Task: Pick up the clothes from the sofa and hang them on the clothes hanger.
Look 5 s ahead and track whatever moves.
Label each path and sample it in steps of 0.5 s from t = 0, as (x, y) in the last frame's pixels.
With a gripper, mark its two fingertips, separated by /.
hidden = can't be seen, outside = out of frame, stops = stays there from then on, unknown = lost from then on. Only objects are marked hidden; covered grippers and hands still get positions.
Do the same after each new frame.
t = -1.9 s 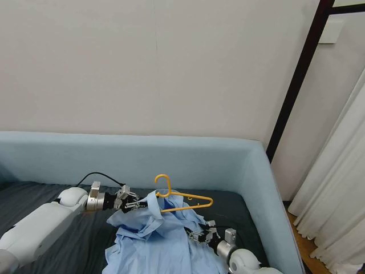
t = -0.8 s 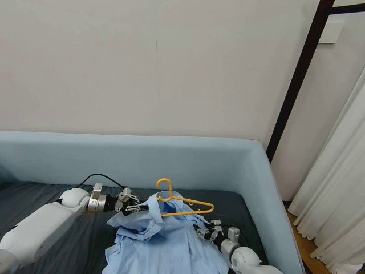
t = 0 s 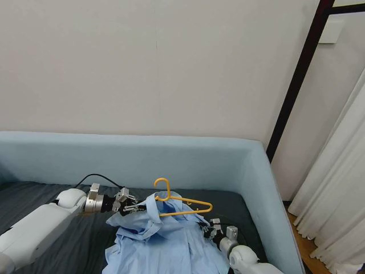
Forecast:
light blue shirt: (164, 241) (165, 240) (168, 237) (164, 232) (163, 227) (166, 221) (170, 211) (172, 187) (177, 162) (190, 158) (193, 158)
orange clothes hanger: (169, 203) (164, 202) (160, 207) (150, 200) (149, 191) (161, 176) (170, 157) (177, 128) (192, 105) (205, 96) (201, 90)
robot's left gripper: (149, 205)/(149, 207) (144, 204)/(144, 206) (139, 207)/(139, 209) (131, 204)/(131, 206) (126, 201)/(126, 202) (138, 190)/(138, 192) (150, 160)/(150, 161) (148, 136)/(148, 138) (159, 107)/(160, 109) (177, 95)/(177, 97) (171, 94)/(171, 96)
robot's right gripper: (200, 223)/(200, 223) (204, 216)/(204, 216) (210, 196)/(209, 196) (211, 183)/(211, 183) (211, 172)/(211, 172) (207, 160)/(207, 160) (201, 175)/(201, 175) (199, 196)/(199, 196) (206, 185)/(206, 185) (205, 194)/(205, 194) (208, 186)/(206, 188)

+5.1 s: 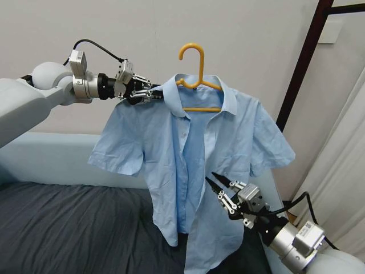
light blue shirt: (193, 158) (186, 149) (207, 149) (213, 155) (218, 162) (223, 164) (225, 160) (215, 157) (210, 161) (212, 169) (213, 176)
orange clothes hanger: (200, 89) (200, 88) (226, 92) (233, 95) (240, 97) (243, 97) (240, 94) (229, 93) (223, 98) (223, 107) (223, 116)
robot's left gripper: (170, 92)/(170, 94) (170, 91)/(170, 92) (195, 96)/(195, 98) (209, 103)/(210, 105) (206, 104)/(206, 106) (213, 104)/(213, 106) (206, 102)/(206, 103) (198, 94)/(198, 96) (185, 99)/(186, 100) (187, 107)/(187, 108) (192, 119)/(192, 121)
robot's right gripper: (213, 176)/(208, 180) (269, 127)/(245, 135) (278, 106)/(245, 117) (275, 120)/(248, 129) (272, 120)/(262, 122) (261, 114)/(260, 114) (260, 122)/(251, 125) (280, 122)/(254, 130) (276, 94)/(243, 104) (278, 94)/(262, 118) (276, 119)/(263, 141)

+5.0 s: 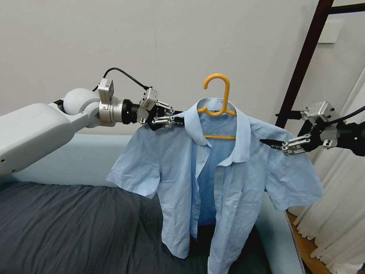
light blue shirt: (213, 176) (214, 183) (215, 184) (217, 184) (226, 176) (229, 174) (230, 173) (231, 173) (233, 175) stops
orange clothes hanger: (223, 116) (229, 127) (231, 130) (229, 127) (231, 114) (231, 110) (230, 109) (230, 108) (231, 110) (231, 113) (235, 112)
robot's left gripper: (192, 119)/(192, 121) (196, 128)/(196, 130) (196, 130)/(196, 132) (186, 122)/(186, 130) (164, 104)/(168, 127) (169, 116)/(185, 136) (188, 133)/(207, 141) (198, 135)/(206, 137) (201, 138)/(201, 138) (202, 141)/(202, 141) (188, 145)/(195, 146)
robot's right gripper: (276, 119)/(263, 141) (266, 135)/(259, 148) (262, 147)/(261, 149) (260, 147)/(259, 148) (260, 139)/(259, 140) (269, 130)/(267, 131) (260, 133)/(259, 134) (259, 132)/(257, 133) (259, 134)/(258, 135) stops

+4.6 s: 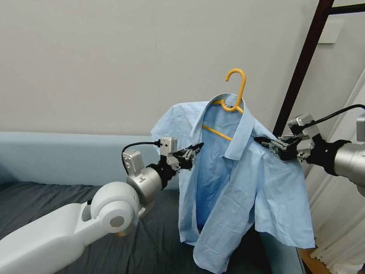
light blue shirt: (236, 177) (234, 175) (234, 174) (242, 175) (280, 170) (319, 162) (332, 170) (336, 157) (328, 122) (312, 106) (308, 98)
orange clothes hanger: (232, 114) (235, 111) (238, 110) (249, 108) (298, 97) (351, 83) hidden hidden (342, 65) (334, 47) (338, 32)
robot's left gripper: (201, 144)/(201, 144) (181, 144)/(190, 146) (119, 159)/(142, 162) (71, 213)/(100, 214) (77, 227)/(106, 227) stops
robot's right gripper: (259, 137)/(258, 138) (257, 136)/(256, 136) (260, 136)/(258, 136) (263, 138)/(261, 139) (319, 121)/(317, 121) outside outside outside (364, 77)/(363, 78) (350, 63)/(348, 64) (349, 48)/(347, 49)

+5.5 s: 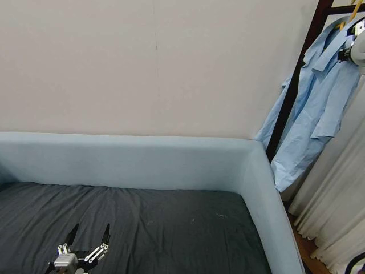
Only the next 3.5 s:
light blue shirt: (311, 101) (313, 103) (310, 105) (306, 106) (304, 107) stops
orange clothes hanger: (342, 35) (339, 34) (333, 34) (330, 35) stops
robot's right gripper: (354, 52)/(351, 53) (350, 50)/(347, 50) (343, 49)/(341, 49) (339, 50)/(333, 51) (348, 39)/(321, 43) (317, 44)/(283, 47) (262, 131)/(237, 135) (302, 189)/(271, 190)

